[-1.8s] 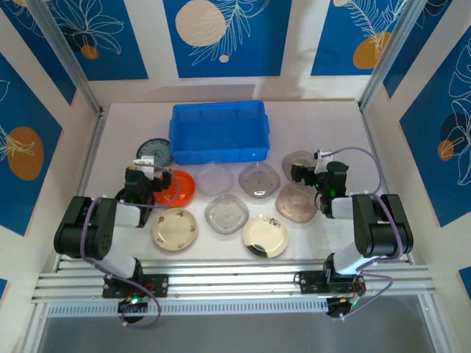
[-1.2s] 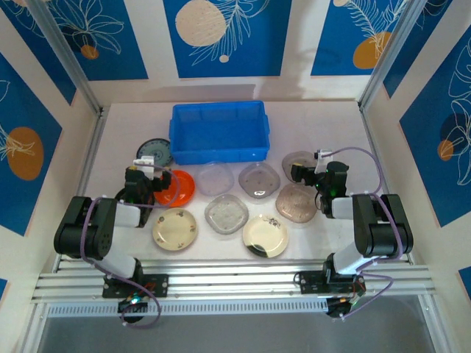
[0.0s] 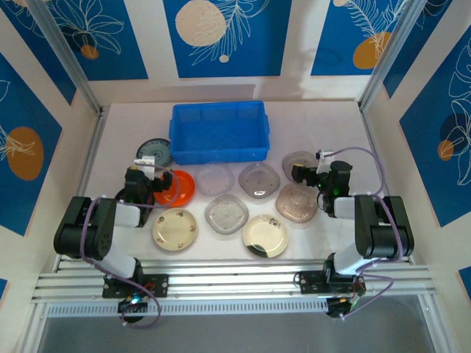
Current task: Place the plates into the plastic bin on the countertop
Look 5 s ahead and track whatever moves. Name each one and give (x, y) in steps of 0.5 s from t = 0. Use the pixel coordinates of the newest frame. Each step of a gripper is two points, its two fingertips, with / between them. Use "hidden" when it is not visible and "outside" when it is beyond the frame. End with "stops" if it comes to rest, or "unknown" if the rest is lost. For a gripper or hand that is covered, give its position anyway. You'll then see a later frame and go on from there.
smoky gray translucent plate: (302, 168) (302, 168) (302, 168) (302, 168) (302, 168) (302, 168) (301, 167) (306, 162) (309, 148) (270, 136) (255, 137)
robot's left gripper: (140, 167)/(165, 169) (112, 138)/(141, 131) (149, 142)/(171, 133) (182, 140)/(206, 135) (191, 140)/(216, 136) (198, 144)/(221, 140) (199, 145)/(221, 141) (199, 146)/(221, 142) (198, 145)/(220, 142) (203, 136)/(223, 135) (214, 139)/(227, 140)
robot's right gripper: (297, 165)/(320, 164) (310, 136)/(334, 142) (322, 140)/(337, 150) (321, 164)/(330, 173) (320, 174)/(326, 181) (319, 177)/(323, 181) (318, 176)/(321, 180) (319, 174)/(319, 174) (335, 156)/(335, 157) (294, 135)/(295, 135) (263, 148)/(263, 148)

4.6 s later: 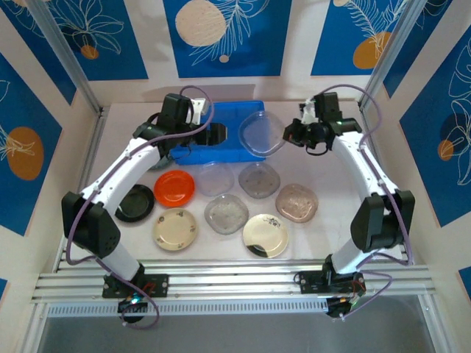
smoky gray translucent plate: (262, 134) (253, 138) (243, 141) (242, 130) (237, 124) (239, 126) (242, 130) stops
robot's left gripper: (205, 133)/(224, 134) (215, 141)/(226, 142) (222, 145)/(223, 145) (224, 125)/(225, 125) (220, 123)/(221, 123) (225, 127)/(226, 127) (230, 131)/(230, 131) (228, 136)/(234, 132) (219, 127)/(239, 119) (223, 111)/(249, 109) (222, 172)/(244, 176)
robot's right gripper: (284, 137)/(285, 137) (262, 148)/(262, 148) (258, 146)/(259, 146) (279, 119)/(294, 125) (290, 123)/(305, 130) (290, 125)/(303, 133) (287, 132)/(301, 139) (286, 134)/(300, 141) (290, 132)/(303, 139) (285, 180)/(298, 184) (285, 215)/(297, 219)

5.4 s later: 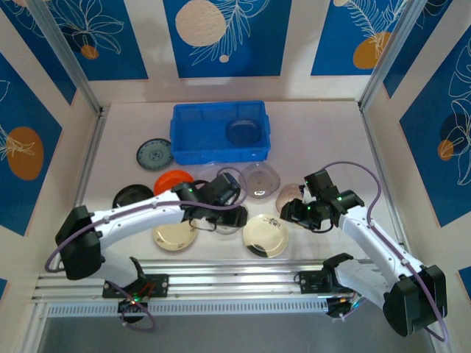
cream plate with dark patch: (266, 235) (266, 235) (267, 236) (269, 237) (272, 238) (275, 238) (267, 213) (258, 188) (252, 177) (235, 152) (217, 126)
robot's left gripper: (229, 218)/(242, 220) (240, 239)/(251, 239) (241, 246)/(251, 245) (244, 247)/(252, 247) (249, 246)/(252, 246) (253, 241)/(253, 241) (242, 208)/(243, 208) (237, 196)/(237, 195) (232, 186)/(232, 186) (205, 171)/(226, 163) (181, 156)/(204, 148)
robot's right gripper: (284, 217)/(295, 222) (282, 217)/(293, 221) (282, 216)/(292, 220) (282, 215)/(291, 219) (282, 214)/(290, 218) (282, 213)/(290, 217) (285, 184)/(296, 189) (277, 179)/(283, 182) (269, 178)/(270, 178) (265, 149)/(266, 149) (235, 105)/(236, 106)

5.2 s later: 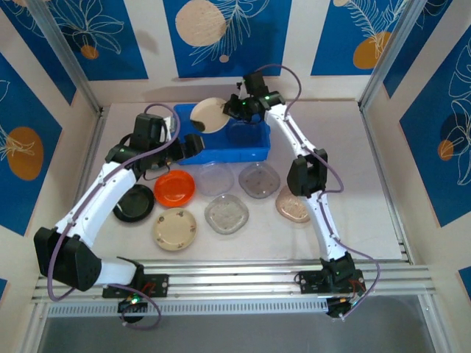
cream plate with dark patch: (210, 115) (198, 130) (197, 136) stops
robot's left gripper: (177, 154)/(199, 145) (174, 156)/(195, 147) (174, 160)/(196, 151) (175, 161)/(196, 152) (175, 163)/(197, 153) (172, 157)/(194, 148) (170, 150)/(193, 143) (190, 157)/(216, 156) (187, 176)/(213, 175) (195, 179)/(218, 177) (182, 205)/(205, 201)
robot's right gripper: (225, 112)/(225, 113) (209, 126)/(210, 126) (210, 135)/(211, 135) (208, 134)/(212, 136) (209, 136)/(216, 139) (208, 124)/(216, 127) (213, 117)/(222, 118) (231, 142)/(243, 142) (254, 164)/(268, 165) (278, 175)/(288, 179) (263, 196)/(271, 198)

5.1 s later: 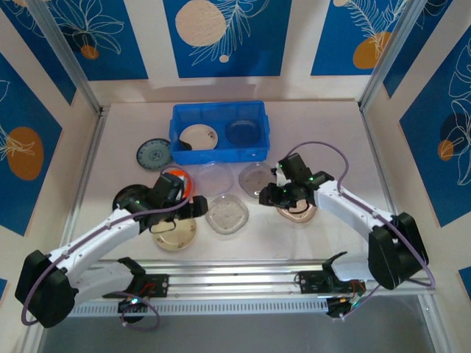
clear squarish plate: (227, 214) (227, 214) (227, 214) (227, 214) (227, 214) (229, 215) (230, 215) (227, 189) (226, 155) (232, 127) (240, 122)
robot's left gripper: (182, 211)/(204, 206) (188, 215)/(209, 211) (190, 215)/(211, 211) (192, 215)/(212, 211) (193, 214)/(213, 210) (202, 200)/(220, 200) (213, 201)/(218, 201) (210, 197)/(211, 197) (205, 142)/(205, 142) (211, 120)/(211, 120) (222, 119)/(222, 119)
robot's right gripper: (262, 201)/(270, 203) (253, 212)/(261, 213) (244, 212)/(251, 213) (245, 215)/(249, 215) (248, 216)/(248, 216) (250, 213)/(251, 213) (251, 213)/(252, 213) (249, 199)/(261, 201) (270, 171)/(282, 176) (278, 154)/(289, 160) (279, 151)/(290, 156)

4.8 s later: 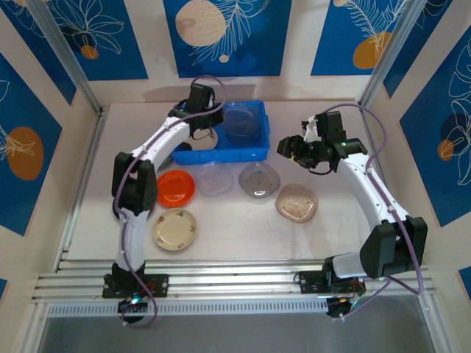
clear squarish plate: (239, 120) (241, 125) (242, 128) stops
robot's left gripper: (219, 117)/(220, 117) (224, 124)/(225, 123) (226, 124)/(227, 124) (227, 125)/(227, 125) (223, 128)/(231, 124) (217, 124)/(229, 119) (212, 139)/(228, 138) (192, 192)/(207, 191) (182, 194)/(199, 192) (166, 199)/(182, 194) (164, 201)/(177, 193)
robot's right gripper: (279, 151)/(290, 157) (279, 150)/(290, 156) (279, 151)/(289, 156) (278, 151)/(289, 157) (277, 151)/(287, 157) (274, 155)/(285, 160) (260, 167)/(270, 169) (238, 182)/(245, 182) (222, 204)/(228, 204) (203, 213)/(210, 213) (198, 223)/(205, 222)

